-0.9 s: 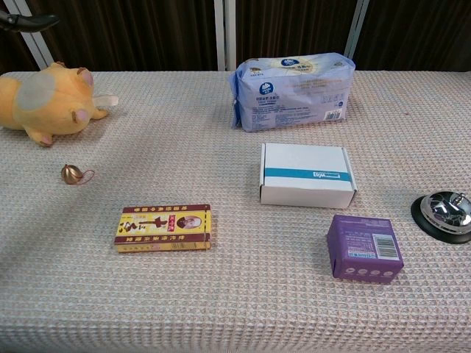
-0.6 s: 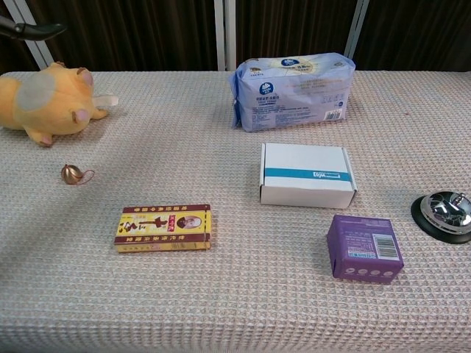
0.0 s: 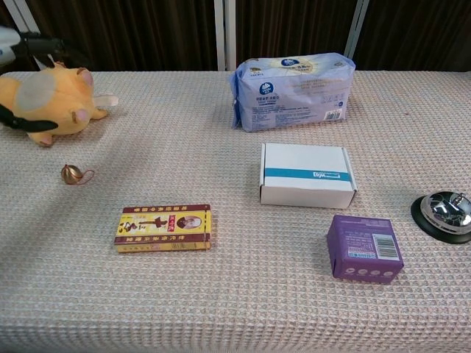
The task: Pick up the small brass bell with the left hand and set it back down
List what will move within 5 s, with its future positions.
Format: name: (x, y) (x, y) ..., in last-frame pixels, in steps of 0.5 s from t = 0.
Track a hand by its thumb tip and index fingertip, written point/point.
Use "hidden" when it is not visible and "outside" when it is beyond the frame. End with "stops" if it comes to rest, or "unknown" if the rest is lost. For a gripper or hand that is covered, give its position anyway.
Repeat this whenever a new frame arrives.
small brass bell: (71, 174) (71, 174) (71, 174) (71, 174) (71, 174) (72, 174) (73, 175) (75, 173) (72, 152) (38, 104) (36, 128)
left robot hand: (57, 125)/(88, 63) (56, 179)/(84, 150) (56, 174)/(74, 153) (61, 173)/(72, 157) (63, 172)/(71, 161) (64, 171)/(69, 164) (65, 169)/(68, 165) (67, 167)/(67, 163) (63, 146)/(63, 143) (29, 98)/(27, 93) (28, 121)/(27, 116)

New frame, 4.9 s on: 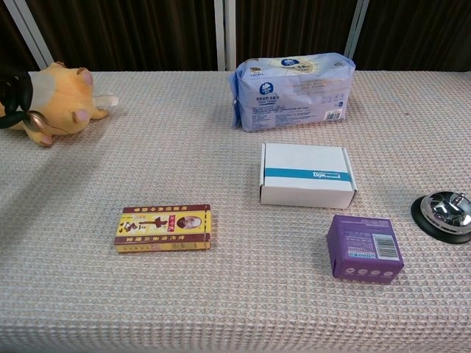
small brass bell: (35, 121) (43, 152) (43, 157) (54, 135) (37, 142) (44, 161) (57, 173) (66, 182) stops
left robot hand: (26, 115)/(25, 110) (36, 146)/(36, 141) (36, 150)/(36, 146) (44, 128)/(43, 124) (29, 135)/(28, 131) (36, 154)/(35, 149) (49, 167)/(49, 162) (59, 177)/(59, 172) (54, 173)/(64, 164) (48, 165)/(71, 151) outside

